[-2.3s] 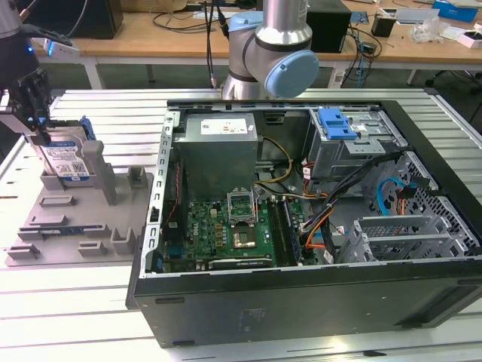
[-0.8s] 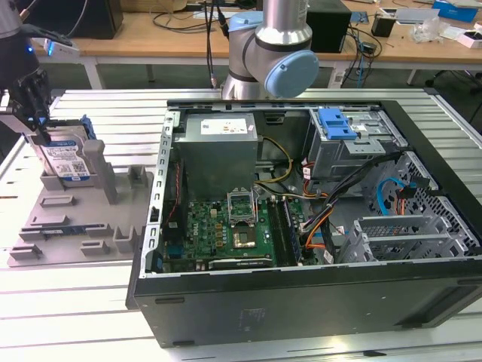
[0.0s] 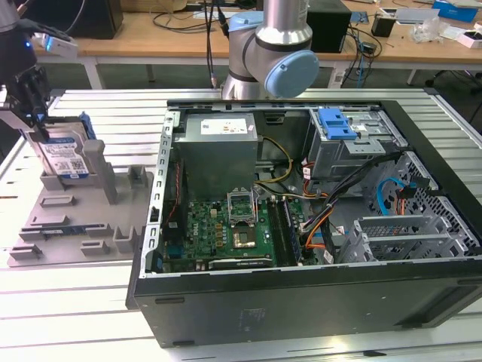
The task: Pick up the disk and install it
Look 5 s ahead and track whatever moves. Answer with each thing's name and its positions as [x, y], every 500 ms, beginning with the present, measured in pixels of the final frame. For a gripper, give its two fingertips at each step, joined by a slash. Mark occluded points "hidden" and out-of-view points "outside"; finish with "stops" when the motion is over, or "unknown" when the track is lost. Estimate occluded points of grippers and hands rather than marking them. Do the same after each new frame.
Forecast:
hard drive in blue caddy: [66, 151] [63, 146] [60, 141] [57, 136] [54, 132] [50, 123] [45, 112] [41, 102] [36, 91] [32, 82] [28, 75]
gripper: [47, 132]/[42, 141] [44, 127]/[39, 136] [42, 122]/[36, 132] [39, 117]/[34, 127] [36, 111]/[30, 121] [32, 104]/[26, 113] [28, 95]/[21, 104] [20, 80]/[13, 89] [14, 68]/[6, 77] [6, 54]/outside outside

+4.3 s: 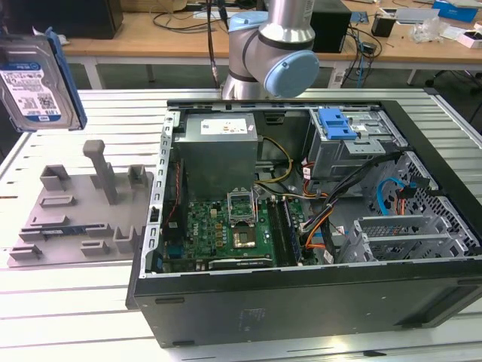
hard drive in blue caddy: [33, 84] [30, 77] [26, 70] [23, 65] [23, 65] [30, 65] [39, 66] [53, 66] [70, 66] [92, 68] [113, 71]
gripper: [9, 59]/[1, 67] [3, 47]/outside outside outside outside [2, 35]/outside [14, 35]/[5, 42] [31, 33]/[23, 41] [52, 32]/[45, 40] [68, 33]/[61, 41] [91, 36]/[85, 44]

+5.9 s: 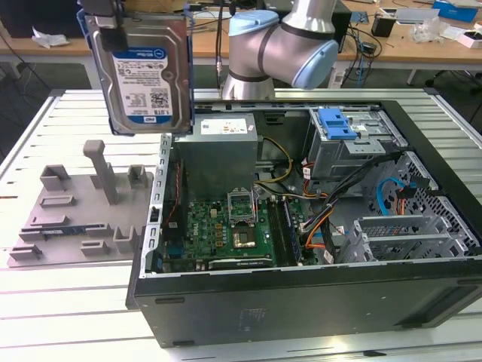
hard drive in blue caddy: [142, 78] [157, 84] [176, 90] [202, 96] [227, 102] [252, 108] [277, 114] [296, 119] [307, 121] stops
gripper: [124, 42]/[120, 51] [134, 46]/[131, 56] [150, 52]/[148, 63] [171, 57]/[170, 69] [201, 63]/[202, 75] [227, 68]/[229, 81] [253, 74]/[257, 88] [278, 80]/[284, 94] [288, 82]/[294, 96] stops

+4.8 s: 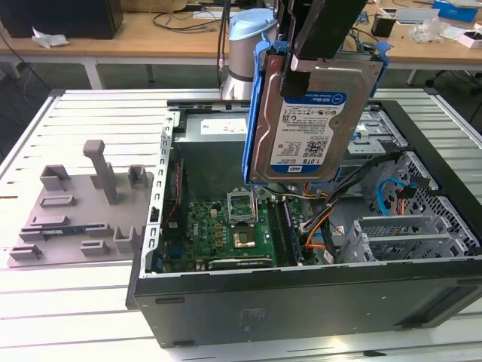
hard drive in blue caddy: [309, 121] [309, 121] [309, 121] [309, 121] [313, 122] [319, 122] [325, 128] [335, 133] [351, 137] [364, 138] [372, 140]
gripper: [288, 82]/[295, 96] [288, 82]/[295, 96] [288, 82]/[295, 96] [288, 82]/[295, 96] [288, 82]/[295, 96] [297, 82]/[304, 97] [303, 87]/[311, 102] [311, 92]/[320, 108] [327, 95]/[337, 112] [345, 98]/[357, 114] [351, 101]/[362, 118]

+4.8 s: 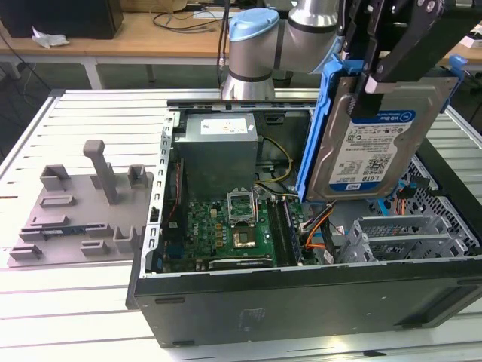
hard drive in blue caddy: [372, 139] [373, 141] [373, 141] [372, 138] [372, 139] [381, 142] [393, 145] [408, 146] [423, 147] [435, 148] [447, 150]
gripper: [350, 99]/[361, 116] [351, 102]/[363, 119] [351, 101]/[362, 118] [350, 99]/[361, 117] [350, 100]/[361, 117] [355, 102]/[367, 121] [370, 105]/[382, 123] [386, 106]/[400, 125] [402, 107]/[417, 126] [415, 108]/[431, 127] [426, 110]/[442, 128]

